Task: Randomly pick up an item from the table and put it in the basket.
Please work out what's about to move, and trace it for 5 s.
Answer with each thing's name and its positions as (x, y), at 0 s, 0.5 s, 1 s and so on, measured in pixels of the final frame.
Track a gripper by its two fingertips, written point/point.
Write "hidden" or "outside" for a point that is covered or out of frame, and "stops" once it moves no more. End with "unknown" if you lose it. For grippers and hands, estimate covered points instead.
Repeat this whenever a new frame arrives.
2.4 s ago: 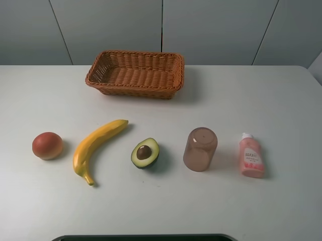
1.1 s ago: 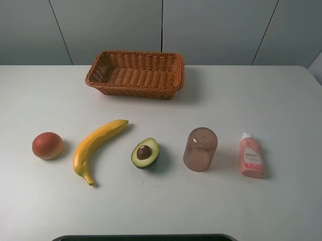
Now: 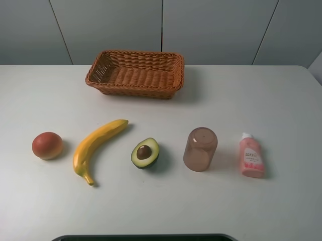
halved avocado: (145, 153) (145, 153) (145, 153) (145, 153) (145, 153) (145, 153) (146, 153) (150, 155) (145, 156) (142, 152) (141, 136)
black robot gripper: outside outside (250, 21)/(293, 18) (179, 68)/(221, 61) (142, 129)/(181, 113) (128, 163)/(165, 142) (124, 167)/(161, 147) (126, 169)/(162, 150) (134, 167)/(158, 155) (137, 161)/(156, 152) (136, 146)/(156, 135)

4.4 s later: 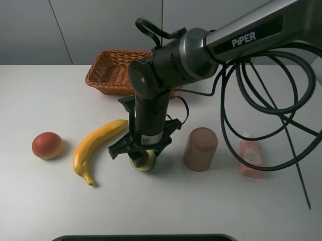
halved avocado: (143, 156) (142, 141) (140, 109) (139, 3) (135, 60) (137, 62) (140, 63) (142, 65) stops
black robot gripper: (137, 166)/(156, 156) (136, 150)/(156, 140) (136, 118)/(156, 107) (137, 11)/(153, 0) (128, 65)/(146, 57) (128, 67)/(148, 59) (128, 70)/(150, 61) (128, 72)/(152, 63) outside outside outside

